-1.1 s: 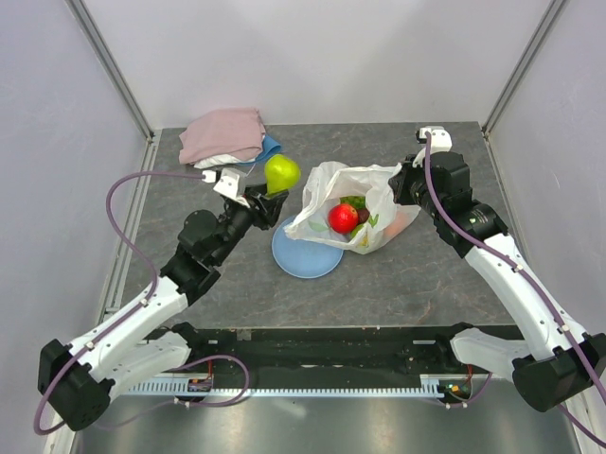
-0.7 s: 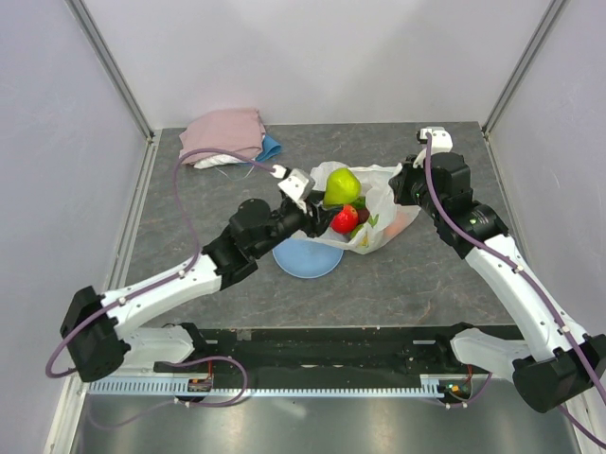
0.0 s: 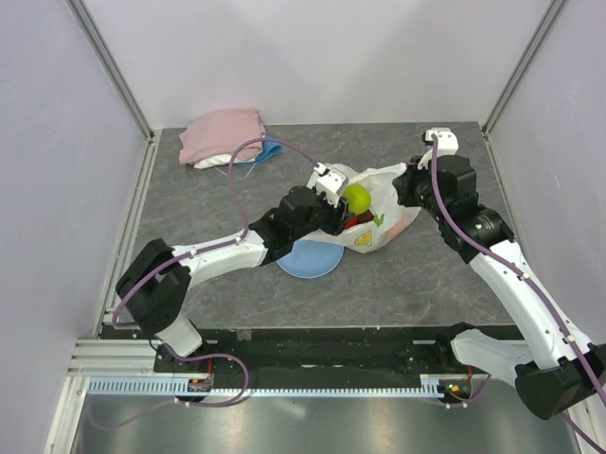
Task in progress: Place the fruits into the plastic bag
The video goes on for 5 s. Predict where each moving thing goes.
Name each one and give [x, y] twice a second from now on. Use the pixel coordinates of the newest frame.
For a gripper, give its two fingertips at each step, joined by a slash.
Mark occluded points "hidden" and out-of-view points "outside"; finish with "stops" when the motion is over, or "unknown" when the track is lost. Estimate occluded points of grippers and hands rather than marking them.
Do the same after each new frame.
green pear: [355, 200] [359, 203] [361, 204] [361, 204] [362, 204] [362, 204] [355, 188] hidden [345, 176] [352, 178] hidden
white plastic bag with lemon print: [360, 208] [359, 208] [358, 208] [358, 208] [356, 208] [356, 208] [353, 185] [348, 167] [348, 170] [352, 175] [349, 167]
robot's left gripper: [342, 206]/[354, 215] [345, 214]/[357, 222] [342, 211]/[361, 224] [346, 199]/[365, 219] [298, 193]/[324, 214] [285, 222]/[299, 233] [294, 178]/[294, 178] [273, 113]/[273, 113] [271, 122]/[280, 122] [286, 147]/[299, 155] [309, 153]/[309, 153]
robot's right gripper: [395, 181]/[395, 181] [396, 181]/[396, 181] [395, 181]/[395, 181] [395, 181]/[395, 181] [395, 181]/[395, 181] [395, 181]/[395, 181] [393, 145]/[393, 145] [406, 86]/[406, 86] [385, 119]/[388, 119] [381, 128]/[400, 127] [391, 125]/[391, 125]

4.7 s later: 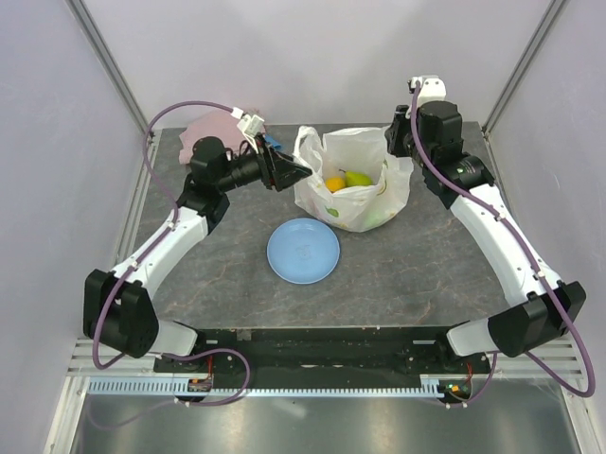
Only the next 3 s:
white plastic bag with lemon print: [353, 178] [347, 159] [344, 167] stops
robot's left gripper: [302, 162]/[310, 170] [304, 114]/[304, 114] [298, 106]/[298, 106] [280, 108]/[298, 114] [237, 108]/[261, 114] [182, 153]/[206, 146] [178, 175]/[206, 170]
robot's right gripper: [387, 132]/[394, 132] [398, 92]/[398, 92] [392, 104]/[392, 104] [376, 110]/[405, 109] [408, 112]/[447, 113] [471, 155]/[504, 171] [456, 173]/[488, 186]

